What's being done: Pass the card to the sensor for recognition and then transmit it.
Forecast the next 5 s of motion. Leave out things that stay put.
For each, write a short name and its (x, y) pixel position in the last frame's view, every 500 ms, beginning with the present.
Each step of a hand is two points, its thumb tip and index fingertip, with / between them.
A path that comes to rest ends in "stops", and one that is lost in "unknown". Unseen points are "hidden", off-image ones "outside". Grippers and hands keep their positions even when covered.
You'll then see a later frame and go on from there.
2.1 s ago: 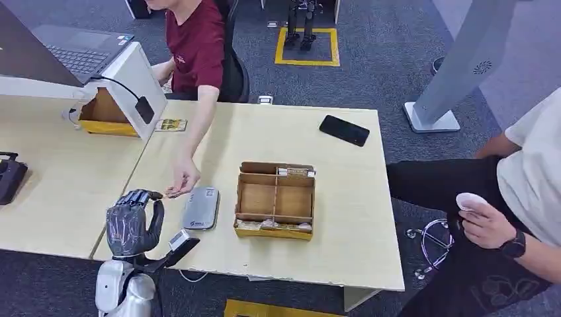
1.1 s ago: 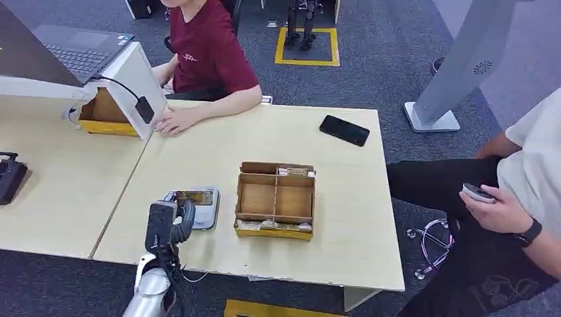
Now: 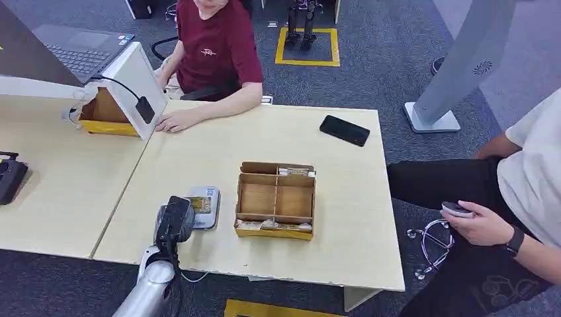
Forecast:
gold card: (195, 205) (195, 205) (195, 204) (196, 202) (197, 201) (195, 201) (159, 180) (149, 166) (155, 151) (163, 135) (169, 123)
round white remote: (458, 210) (453, 208) (449, 209) (442, 214) (445, 210) (473, 206) (458, 197) (442, 193) hidden hidden hidden
robot hand: (189, 205)/(181, 201) (190, 205)/(180, 200) (188, 204)/(180, 198) (192, 203)/(185, 195) (195, 201)/(189, 194) (192, 204)/(183, 201) (156, 187)/(145, 185) (144, 173)/(137, 167) (159, 180)/(143, 163) (179, 191)/(150, 161) (198, 205)/(163, 164)
human hand (red shirt) on the left: (161, 118)/(156, 129) (161, 117)/(155, 128) (163, 116)/(158, 125) (163, 117)/(158, 127) (167, 114)/(161, 123) (167, 112)/(162, 120) (193, 141)/(193, 148) (179, 134)/(176, 143) (171, 128)/(168, 137) (168, 126)/(165, 133) (166, 123)/(162, 130)
human hand (with wristwatch) on the right: (459, 202)/(441, 212) (453, 201)/(437, 210) (449, 201)/(434, 210) (442, 205)/(428, 214) (446, 202)/(430, 211) (477, 197)/(455, 204) (457, 188)/(441, 196) (441, 184)/(426, 192) (476, 180)/(462, 190) (522, 176)/(510, 189) (552, 173)/(542, 187)

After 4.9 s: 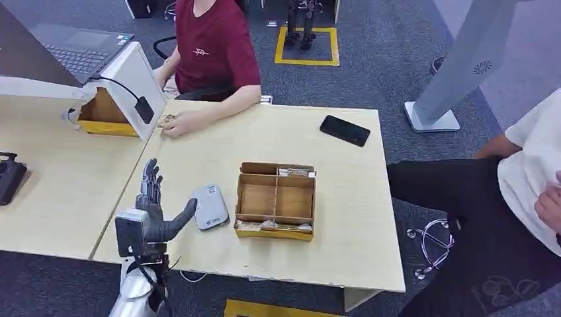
gold card: (250, 226) (250, 226) (250, 226) (250, 226) (250, 226) (250, 226) (250, 226) (247, 223) (242, 219) (241, 207) (222, 173)
grey card reader: (209, 207) (209, 207) (209, 207) (209, 207) (209, 207) (209, 207) (209, 207) (205, 206) (198, 204) stops
round white remote: hidden hidden hidden (482, 183) (469, 186) (467, 186) (465, 186) (484, 179) (515, 166) (516, 159) (468, 165)
robot hand: (195, 201)/(155, 160) (213, 221)/(192, 181) (232, 242)/(229, 201) (244, 254)/(252, 213) (248, 252)/(256, 210) (249, 249)/(254, 206) (250, 244)/(252, 203) (241, 233)/(245, 209) (233, 224)/(236, 209) (227, 208)/(231, 201) (209, 175)/(210, 168)
human hand (red shirt) on the left: (166, 123)/(162, 130) (165, 122)/(162, 130) (164, 121)/(161, 130) (163, 120)/(161, 129) (161, 121)/(160, 129) (159, 119)/(156, 128) (158, 118)/(153, 128) (168, 137)/(166, 149) (179, 166)/(183, 177) (187, 178)/(192, 186) (195, 156)/(200, 166)
human hand (with wristwatch) on the right: (558, 173)/(548, 187) (528, 173)/(520, 187) (498, 173)/(493, 187) (473, 175)/(470, 189) (459, 180)/(458, 193) (457, 181)/(456, 193) (455, 183)/(455, 194) (474, 176)/(472, 186) (505, 160)/(501, 170) (504, 153)/(500, 164) (464, 160)/(452, 170)

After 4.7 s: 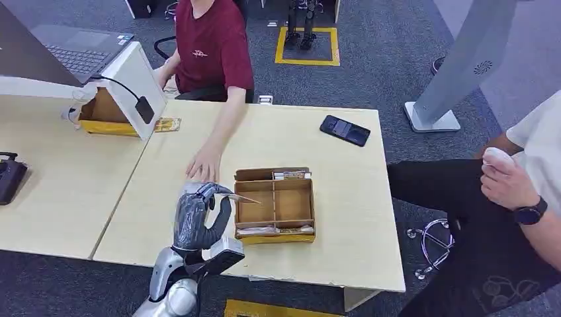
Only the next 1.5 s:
gold card: (243, 198) (208, 157) (205, 147) (207, 145)
round white remote: (499, 160) (448, 168) (446, 203) (452, 228)
robot hand: (226, 198)/(232, 192) (198, 159)/(196, 152) (192, 150)/(177, 135) (192, 149)/(168, 128)
human hand (red shirt) on the left: (188, 172)/(189, 178) (200, 145)/(207, 159) (207, 142)/(210, 151) (211, 143)/(210, 149)
human hand (with wristwatch) on the right: (485, 156)/(482, 167) (450, 162)/(432, 172) (445, 194)/(431, 206) (447, 216)/(437, 230)

